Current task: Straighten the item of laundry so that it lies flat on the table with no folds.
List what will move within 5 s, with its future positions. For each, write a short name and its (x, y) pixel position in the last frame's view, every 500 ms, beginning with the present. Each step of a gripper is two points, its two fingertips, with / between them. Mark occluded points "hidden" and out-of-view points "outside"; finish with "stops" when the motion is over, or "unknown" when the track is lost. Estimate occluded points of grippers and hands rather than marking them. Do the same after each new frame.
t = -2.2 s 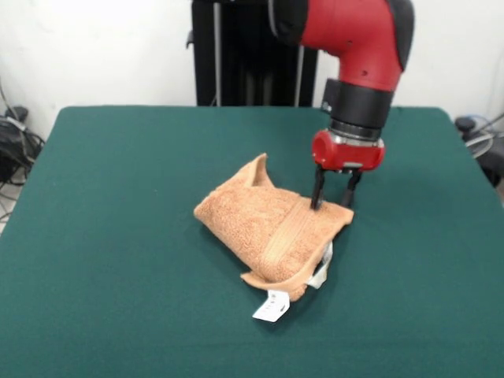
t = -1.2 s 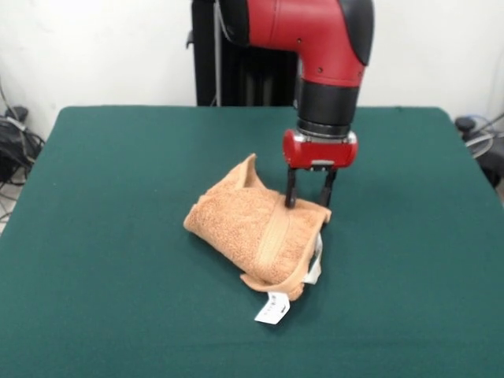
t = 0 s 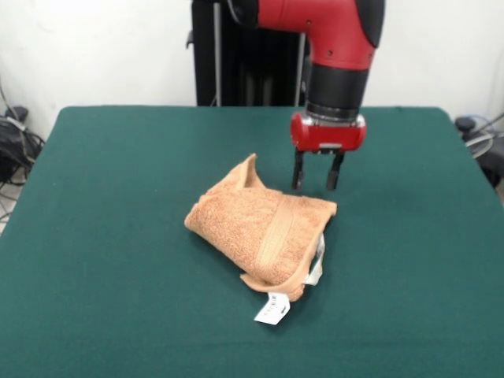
gripper: (329, 192)/(305, 193) (345, 151)/(320, 152) (356, 143)/(331, 144) (356, 155)/(333, 157) (357, 172)/(337, 175) (355, 173)/(335, 176) (354, 174)/(335, 176) (354, 174)/(335, 174) (352, 174)/(332, 174) (350, 171)/(329, 170) (346, 182)/(324, 181)

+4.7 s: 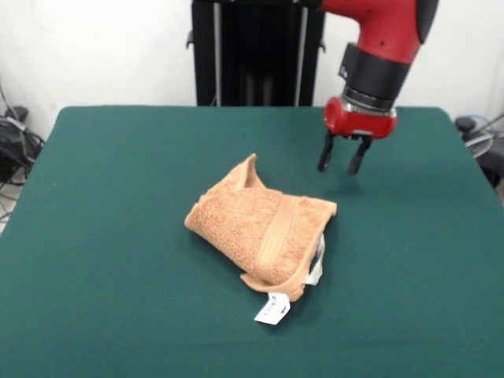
gripper: (351, 172)/(330, 171) (339, 191)/(318, 189) (339, 193)/(319, 191) (339, 193)/(319, 190) (338, 198)/(318, 196) (336, 208)/(315, 205) (332, 212)/(311, 210) (331, 213)/(310, 211) (329, 214)/(311, 212) (319, 216)/(319, 216) (319, 216)/(319, 216)

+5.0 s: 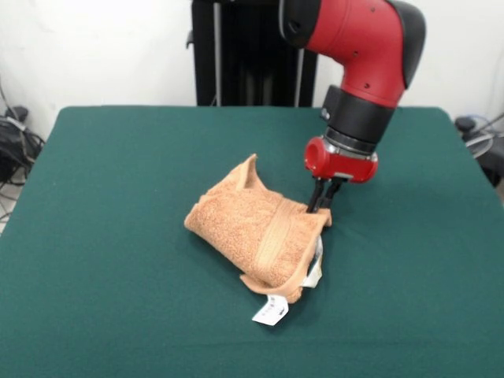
orange towel: (258, 230) (258, 230) (258, 230) (255, 232) (254, 231) (258, 226) (274, 211) (299, 195) (317, 185) (335, 175) (350, 166)
gripper: (319, 216)/(319, 216) (319, 216)/(319, 216) (319, 216)/(319, 216) (321, 213)/(321, 213) (328, 184)/(328, 184) (329, 162)/(329, 162) (332, 141)/(332, 141) (360, 112)/(360, 112) (376, 95)/(376, 95) (390, 85)/(390, 85) (408, 70)/(408, 70)

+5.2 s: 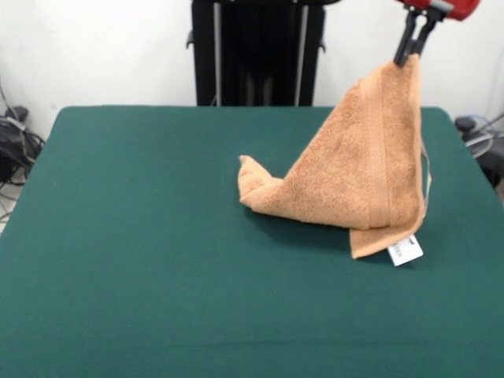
orange towel: (354, 163) (353, 161) (349, 165) (346, 171) (346, 173) (350, 170) (354, 166) (358, 162) (361, 156) (360, 154) (358, 150)
gripper: (409, 64)/(409, 64) (399, 59)/(399, 59) (390, 65)/(390, 65) (377, 76)/(377, 76) (378, 79)/(378, 79) (389, 77)/(389, 77) (395, 75)/(395, 75) (406, 71)/(406, 71) (414, 69)/(414, 69) (407, 67)/(407, 67) (400, 64)/(400, 64)

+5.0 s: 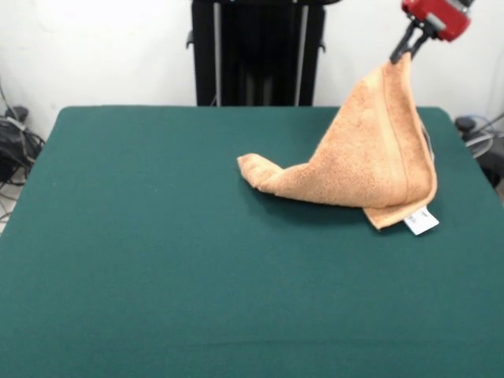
orange towel: (358, 150) (361, 148) (364, 152) (364, 163) (361, 171) (363, 168) (358, 173) (360, 166) (366, 149) (371, 127) (374, 118)
gripper: (400, 64)/(400, 64) (407, 61)/(407, 61) (419, 60)/(419, 60) (422, 82)/(422, 82) (416, 98)/(416, 98) (419, 102)/(419, 102) (398, 110)/(398, 110) (401, 97)/(401, 97) (425, 66)/(425, 66) (435, 32)/(435, 32) (445, 17)/(445, 17)

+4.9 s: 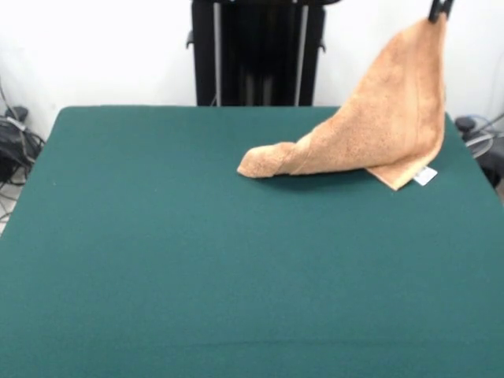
orange towel: (373, 120) (378, 108) (389, 95) (409, 88) (426, 83) (447, 72) (468, 44) (472, 20) (467, 28) (466, 31) (470, 36)
gripper: (443, 18)/(443, 18) (457, 3)/(457, 3) outside outside outside outside outside outside outside outside outside

